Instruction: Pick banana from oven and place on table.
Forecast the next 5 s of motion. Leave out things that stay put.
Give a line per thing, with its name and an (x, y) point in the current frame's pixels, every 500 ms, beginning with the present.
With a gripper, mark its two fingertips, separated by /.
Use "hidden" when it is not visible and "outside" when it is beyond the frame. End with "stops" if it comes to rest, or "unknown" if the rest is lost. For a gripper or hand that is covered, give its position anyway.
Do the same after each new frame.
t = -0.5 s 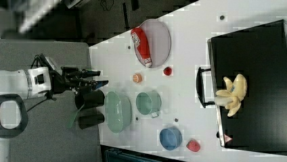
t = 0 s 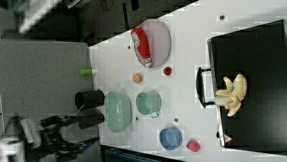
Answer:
yellow plush peeled banana: (233, 94) (233, 94) (233, 94) (234, 96) (236, 99) (229, 88) (220, 75) (177, 77) (132, 79) (123, 83) (146, 88)
black two-finger robot gripper: (84, 117)/(99, 139) (132, 106)/(149, 128) (179, 94)/(199, 118) (205, 93)/(220, 112) (224, 95)/(233, 108) (222, 89)/(231, 100) (216, 81)/(226, 90) (175, 81)/(184, 89) (131, 83)/(140, 88) (122, 85)/(130, 90) (144, 89)/(152, 96)

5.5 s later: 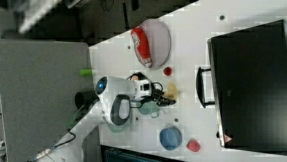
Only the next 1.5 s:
yellow plush peeled banana: (171, 93) (180, 97) (179, 99) (179, 101)
black two-finger robot gripper: (168, 94)/(176, 102) (145, 94)/(156, 108) (114, 96)/(126, 115) (84, 98)/(96, 122)

